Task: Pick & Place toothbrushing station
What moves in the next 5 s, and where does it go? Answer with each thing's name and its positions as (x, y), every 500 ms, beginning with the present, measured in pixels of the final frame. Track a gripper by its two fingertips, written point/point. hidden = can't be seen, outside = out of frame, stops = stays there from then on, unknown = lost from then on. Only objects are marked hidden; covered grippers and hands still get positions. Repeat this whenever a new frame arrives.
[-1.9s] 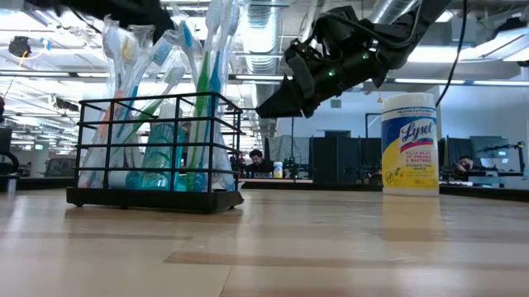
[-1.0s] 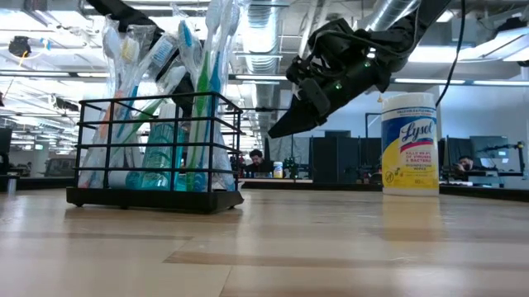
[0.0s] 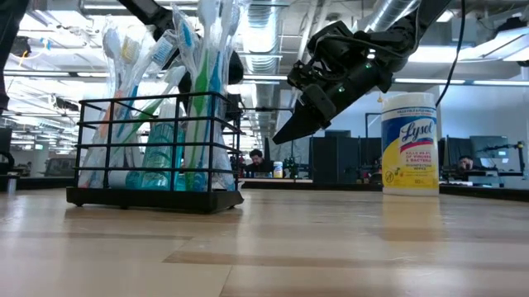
wrapped green toothbrush: hidden hidden hidden hidden hidden hidden hidden (229, 97) (227, 58) (225, 34) (224, 23)
robot's left gripper: (218, 161)/(218, 161) (220, 173)/(220, 173) (221, 177)/(212, 180) (226, 182)/(216, 185) (223, 190)/(214, 193) (220, 190)/(220, 190) (230, 153)/(230, 153) (241, 84)/(241, 84) (235, 26)/(235, 26) outside outside

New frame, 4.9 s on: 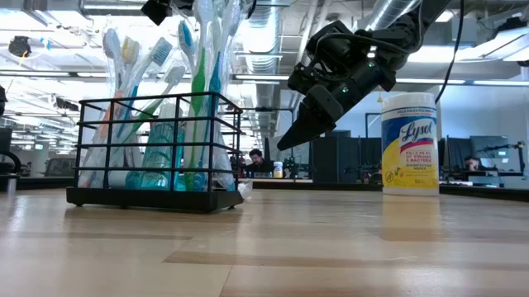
wrapped green toothbrush: (223, 21) (225, 34) (226, 47) (227, 65) (225, 74) (227, 94) (228, 107) stops
robot's left gripper: outside outside (211, 5)/(210, 4) (226, 36)/(219, 34) (228, 28)/(219, 24) (236, 37)/(217, 28) outside outside outside outside outside
robot's right gripper: (277, 147)/(277, 148) (279, 149)/(279, 150) (279, 149)/(279, 150) (278, 149)/(279, 150) (279, 149)/(279, 150) (278, 149)/(279, 150) (273, 139)/(271, 137) (270, 140)/(264, 132) (249, 169)/(240, 161) (249, 188)/(237, 180) (244, 191)/(231, 182)

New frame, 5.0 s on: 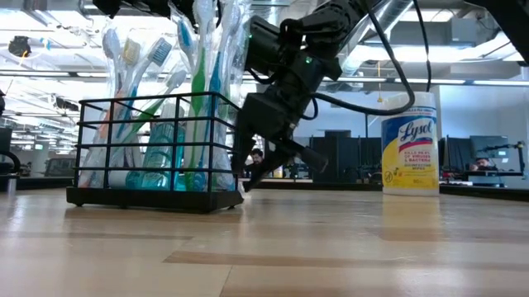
wrapped orange toothbrush: (226, 190) (228, 188) (231, 184) (240, 173) (248, 162) (254, 144) (251, 101) (236, 50) (222, 17) hidden hidden
robot's left gripper: outside outside outside outside outside outside outside outside outside (146, 15)/(135, 3) (137, 34)/(127, 24)
robot's right gripper: (244, 191)/(231, 182) (238, 206)/(225, 197) (227, 212)/(226, 212) (235, 194)/(235, 194) (239, 170)/(239, 170) (241, 139)/(241, 139) (228, 70)/(228, 70) outside outside outside outside

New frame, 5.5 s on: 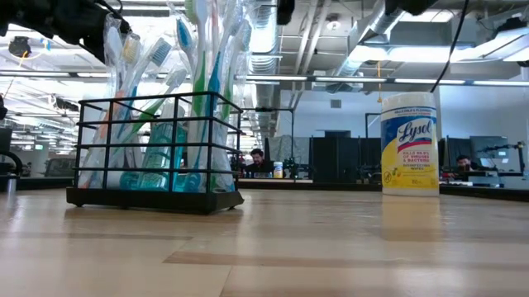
wrapped orange toothbrush: (215, 12) (215, 25) (215, 37) (211, 66) (206, 95) (206, 104) stops
robot's left gripper: (139, 41)/(130, 31) (140, 41)/(130, 30) (139, 41)/(130, 30) (139, 41)/(130, 31) (139, 41)/(129, 31) (139, 41)/(130, 31) (139, 41)/(130, 31) (139, 41)/(129, 30) (134, 57)/(124, 47) (136, 82)/(129, 75) (138, 86)/(131, 79)
robot's right gripper: outside outside outside (222, 31)/(222, 31) (214, 53)/(214, 53) (214, 58)/(216, 66) (213, 48)/(217, 66) (222, 25)/(225, 44) (271, 30)/(270, 42) (346, 52)/(343, 58) (379, 95)/(377, 99)

